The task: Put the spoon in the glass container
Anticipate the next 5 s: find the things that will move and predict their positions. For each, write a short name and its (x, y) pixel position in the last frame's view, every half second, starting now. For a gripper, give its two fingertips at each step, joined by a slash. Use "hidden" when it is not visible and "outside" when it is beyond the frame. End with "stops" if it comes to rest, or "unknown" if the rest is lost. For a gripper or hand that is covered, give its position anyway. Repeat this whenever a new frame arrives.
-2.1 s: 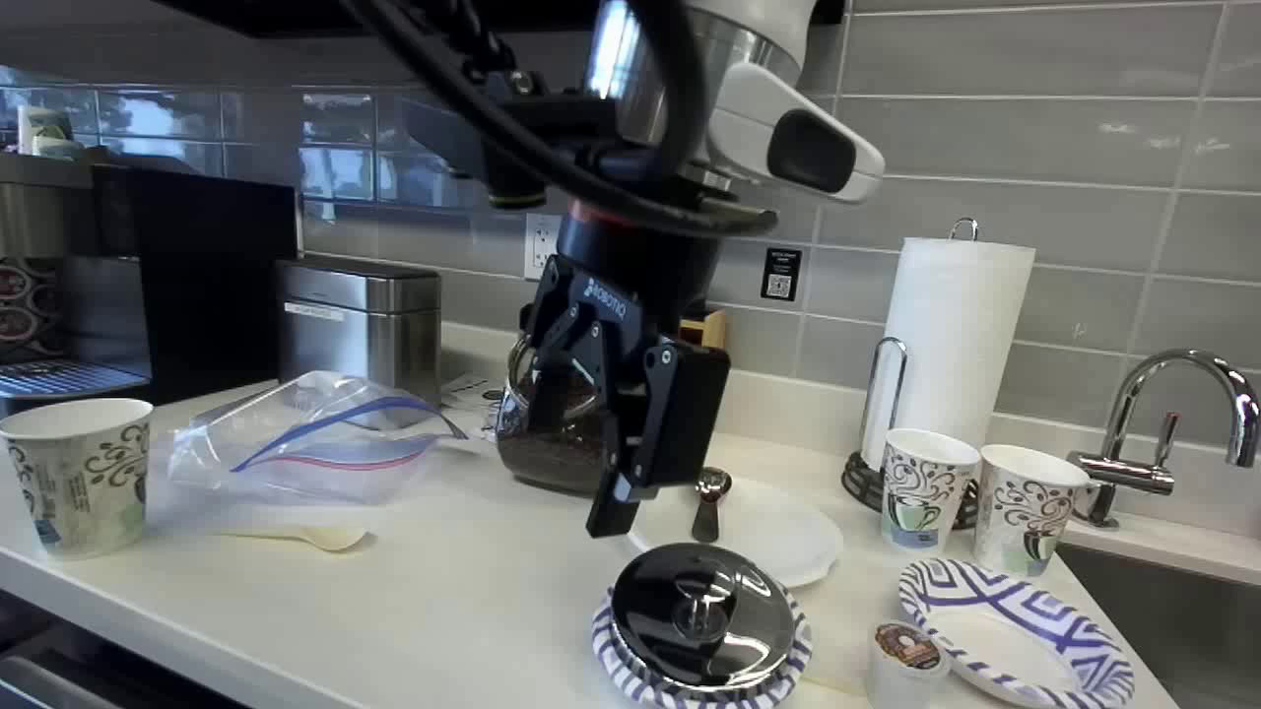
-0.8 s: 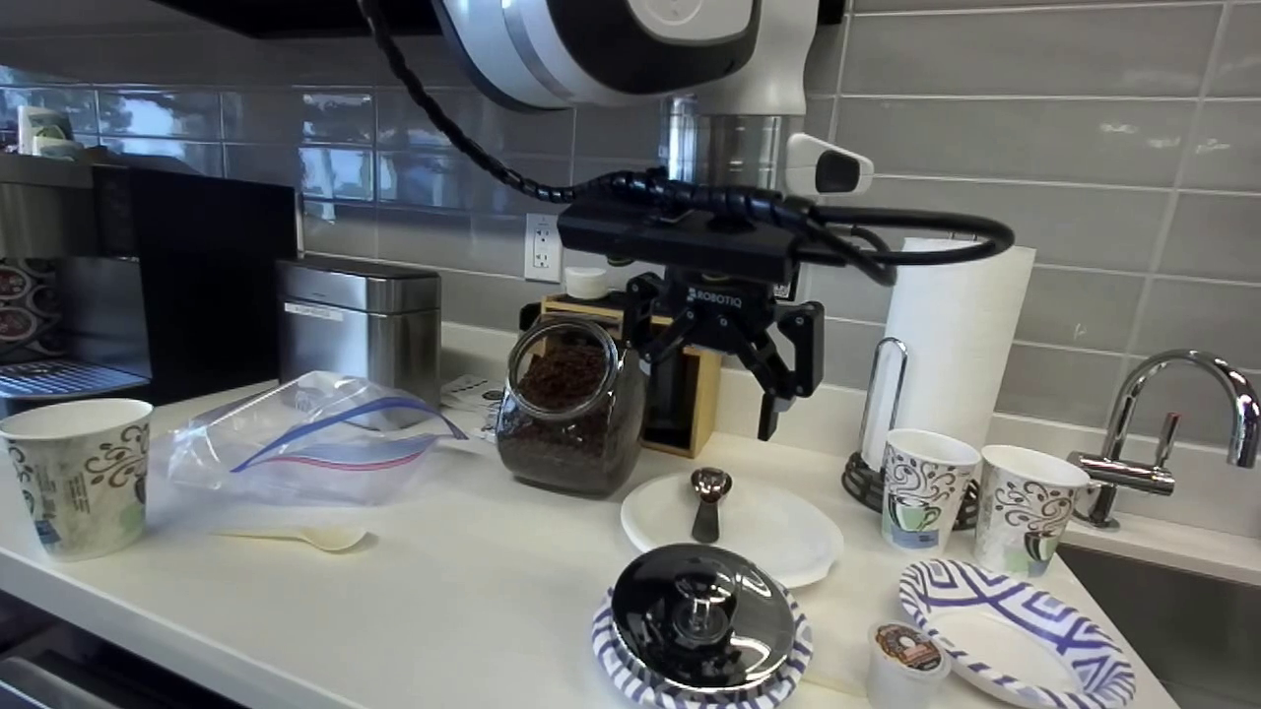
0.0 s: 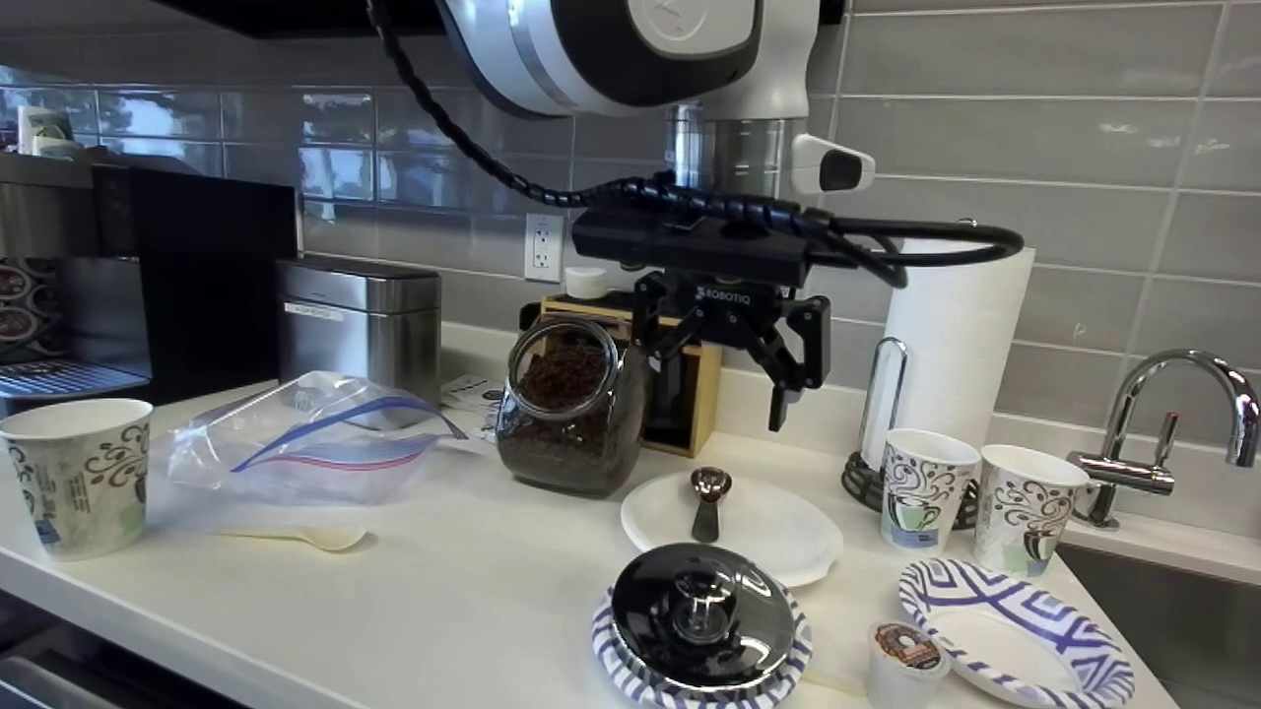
gripper: (773, 426)/(674, 399) (764, 449)/(670, 429) (759, 482)/(671, 466) (766, 497)/(678, 483) (746, 504)/(662, 489) (750, 512)/(668, 498) (755, 518)/(676, 504) (740, 522)/(691, 513) (737, 521)/(671, 511) (724, 528)/(674, 519) (719, 528)/(693, 524)

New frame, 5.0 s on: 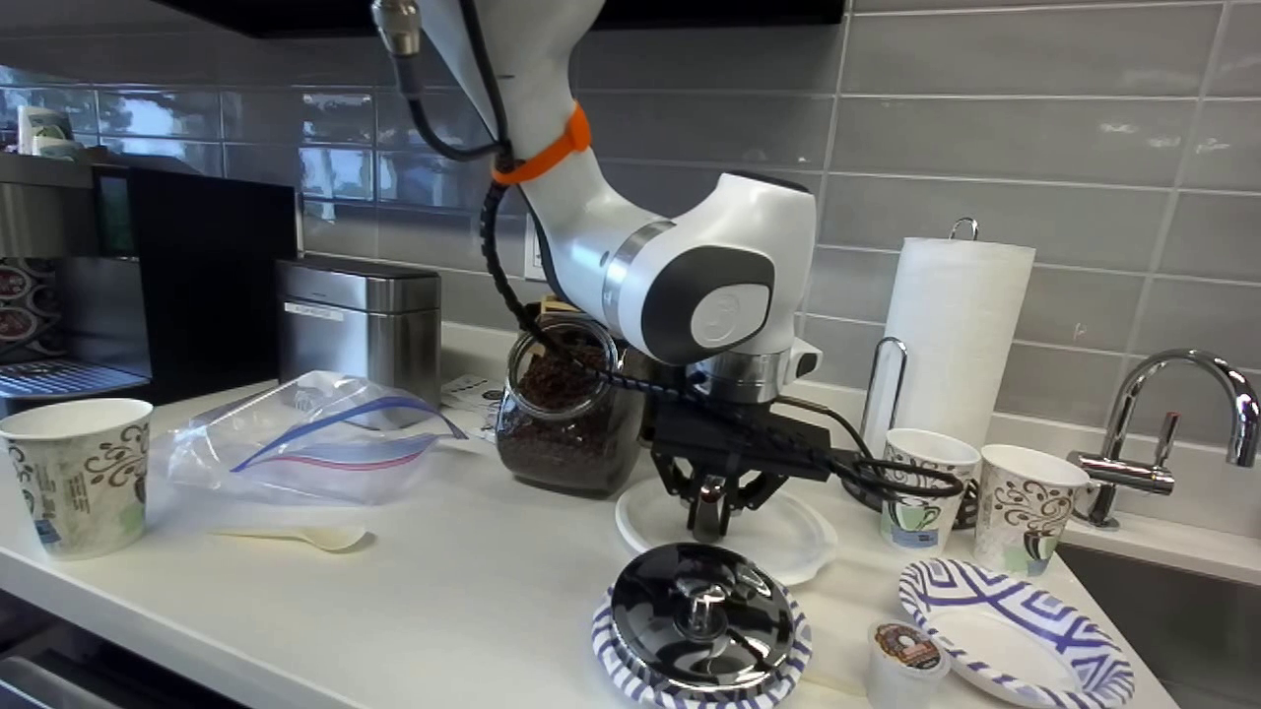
gripper: (719, 528)/(693, 524) (724, 527)/(698, 522) (739, 511)/(712, 507) (734, 511)/(707, 508) (735, 529)/(679, 520) (747, 517)/(672, 507) (736, 516)/(679, 508) (734, 515)/(683, 509) (722, 519)/(696, 515) (721, 518)/(700, 515) (733, 507)/(712, 504)

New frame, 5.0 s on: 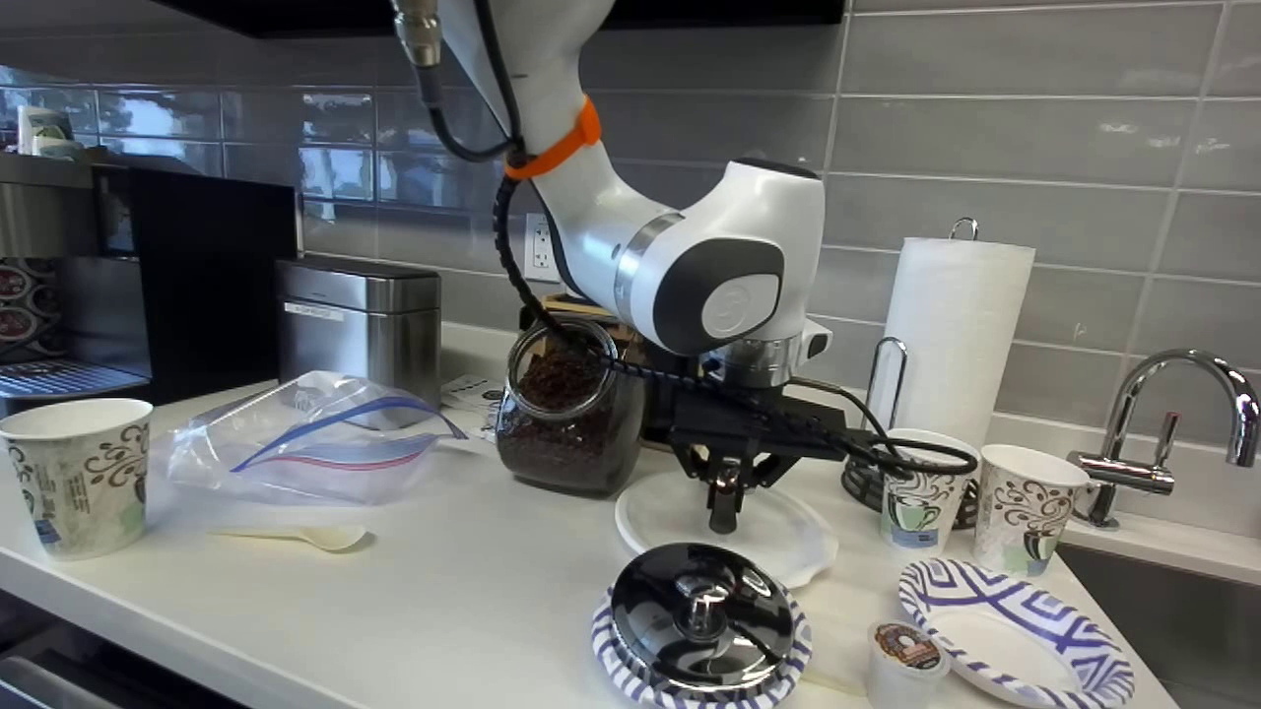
metal scoop spoon with black handle: (725, 494) (729, 476) (726, 438) (686, 418) (640, 401) (594, 383) (574, 376) (558, 370) stops
gripper: (733, 507)/(712, 504) (737, 489)/(716, 486) (735, 450)/(713, 448) (699, 434)/(674, 432) (644, 430)/(617, 427) (600, 396)/(575, 394) (574, 376)/(550, 374) (565, 384)/(543, 380) (571, 382)/(549, 377) (581, 379)/(561, 375) (583, 376)/(563, 372)

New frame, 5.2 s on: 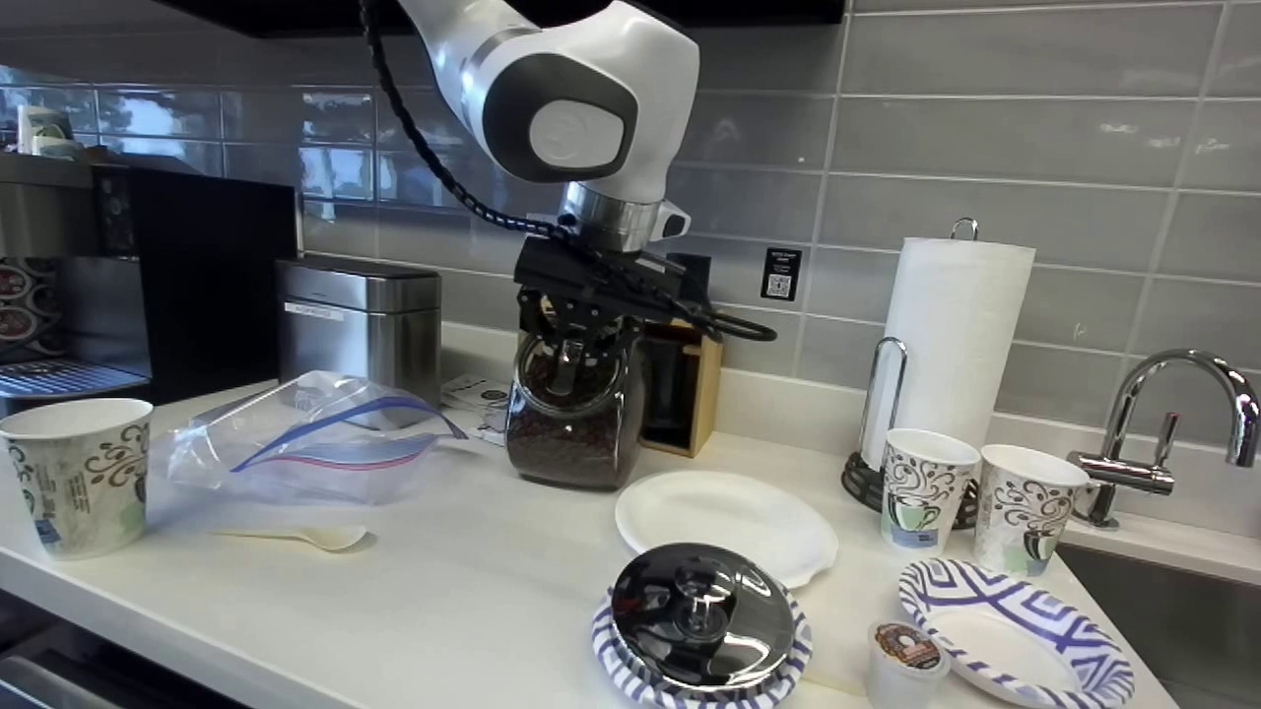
gripper: (575, 377)/(555, 372) (554, 389)/(535, 383) (558, 383)/(540, 377) (571, 384)/(552, 379) (582, 392)/(563, 388) (588, 395)/(562, 388) (596, 383)/(578, 378) (594, 377)/(593, 377) (596, 380)/(595, 380) (583, 376)/(582, 375) (591, 374)/(566, 364)

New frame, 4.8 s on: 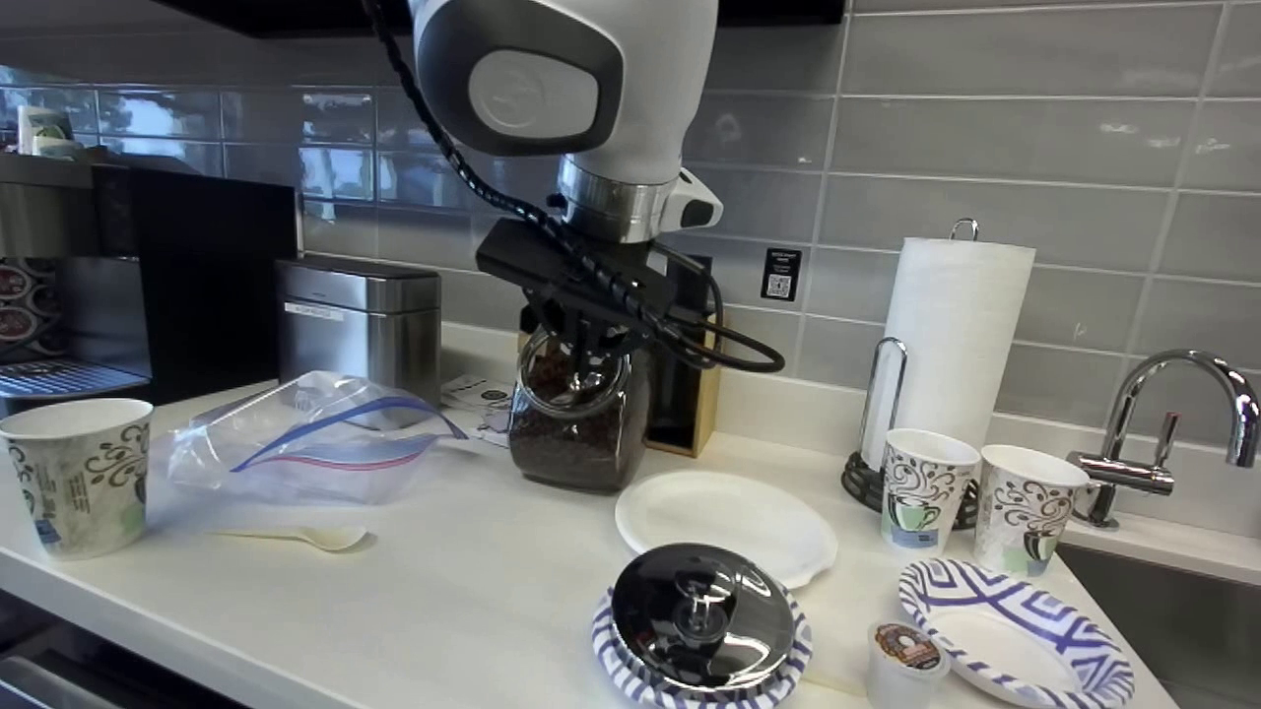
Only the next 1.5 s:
gripper: (581, 375)/(574, 372) (590, 369)/(536, 345) (597, 360)/(512, 320) (605, 330)/(516, 294)

